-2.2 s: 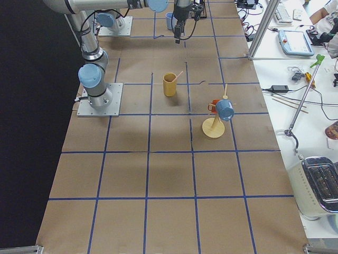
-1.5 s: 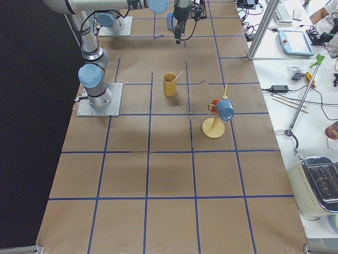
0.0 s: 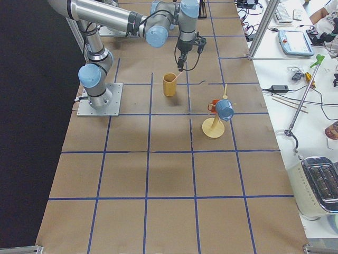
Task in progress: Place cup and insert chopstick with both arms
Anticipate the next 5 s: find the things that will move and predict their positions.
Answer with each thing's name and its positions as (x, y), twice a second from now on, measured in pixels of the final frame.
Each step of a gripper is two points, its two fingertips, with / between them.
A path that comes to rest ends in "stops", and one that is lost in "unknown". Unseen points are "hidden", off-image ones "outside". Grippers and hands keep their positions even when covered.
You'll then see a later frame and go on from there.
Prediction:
light blue cup: hidden hidden (171, 21) hidden hidden hidden (181, 48) (184, 53) stops
pink chopstick: (175, 80) (175, 80) (175, 81) (174, 81) (174, 81) (177, 70) (179, 60) (177, 55) (180, 55) (182, 55) (185, 49)
right gripper: (180, 71)/(181, 69) (179, 77)/(180, 74) (178, 80)/(179, 77) (178, 78)/(179, 76) (178, 76)/(179, 74) (184, 61)/(184, 60) (187, 50)/(188, 49) (186, 43)/(187, 42) (189, 44)/(190, 43) (192, 45)/(192, 44) (194, 38)/(195, 37)
left gripper: outside outside (169, 17)/(171, 17) (172, 18)/(174, 18) (175, 20)/(177, 20) (177, 33)/(179, 33) (180, 44)/(181, 43) (181, 48)/(183, 47) outside outside outside

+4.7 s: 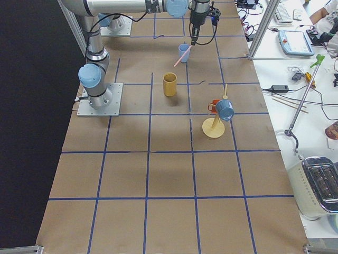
pink chopstick: (183, 56) (186, 45) (190, 35) (189, 35) (188, 39) (188, 43) (188, 47) stops
right gripper: (193, 45)/(193, 44) (195, 35)/(196, 34) (197, 25)/(198, 24) (197, 26)/(198, 25) (196, 30)/(197, 29) (196, 34)/(197, 32) (196, 38)/(196, 36) (196, 37)/(197, 35) (196, 37)/(197, 35) (191, 39)/(192, 37) (183, 43)/(184, 40)

